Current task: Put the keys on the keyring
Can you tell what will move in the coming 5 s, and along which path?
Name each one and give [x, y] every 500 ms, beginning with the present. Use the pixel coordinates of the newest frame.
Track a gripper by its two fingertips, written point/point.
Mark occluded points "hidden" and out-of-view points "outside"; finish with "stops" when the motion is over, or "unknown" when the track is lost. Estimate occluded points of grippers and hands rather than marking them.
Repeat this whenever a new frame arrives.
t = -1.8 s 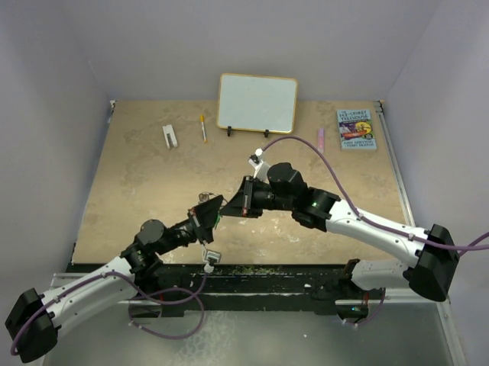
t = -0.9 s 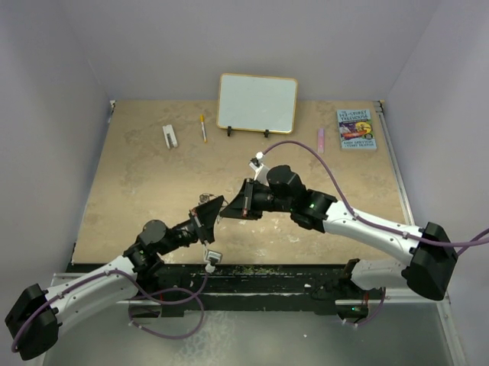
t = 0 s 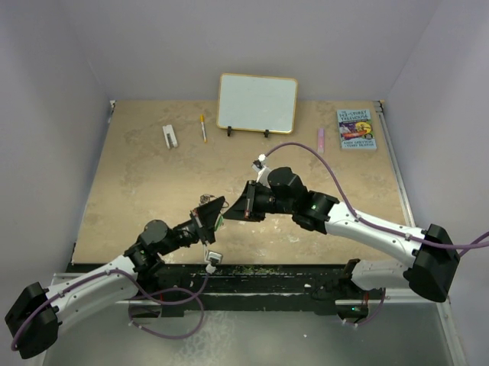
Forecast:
key with green tag: [219, 221] [220, 222] [231, 222] [231, 220] [219, 221] stops
robot's right gripper: [225, 215]/[225, 215] [227, 215]/[227, 215] [234, 221]/[234, 221] [229, 213]/[229, 213] [222, 213]/[222, 213] [221, 212]/[221, 212] [221, 209]/[221, 209] [221, 208]/[221, 208] [223, 205]/[223, 205] [222, 208]/[222, 208] [223, 210]/[223, 210]

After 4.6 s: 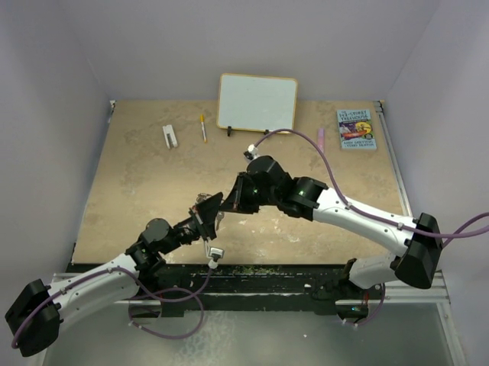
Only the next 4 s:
metal keyring with keys: [209, 201] [210, 201] [211, 201] [213, 202] [222, 202] [228, 181] [202, 127] [194, 124] [193, 124]
key with green tag: [219, 218] [220, 219] [222, 221] [229, 221] [237, 216] [244, 220] hidden hidden hidden
yellow and white pen: [203, 128] [203, 128] [203, 128] [203, 128] [203, 128] [203, 128] [203, 128] [208, 127] [213, 127]
robot's left gripper: [223, 194]/[223, 194] [224, 195]/[223, 195] [222, 195]/[222, 195] [222, 193]/[222, 193] [231, 192]/[230, 193] [248, 165]/[237, 181] [184, 90]/[198, 118] [199, 99]/[213, 128] [140, 87]/[175, 105]
robot's right gripper: [221, 208]/[221, 208] [224, 210]/[224, 210] [227, 215]/[227, 215] [239, 216]/[239, 216] [262, 208]/[271, 210] [275, 203]/[301, 212] [269, 196]/[297, 203] [277, 192]/[305, 199] [273, 185]/[303, 188]

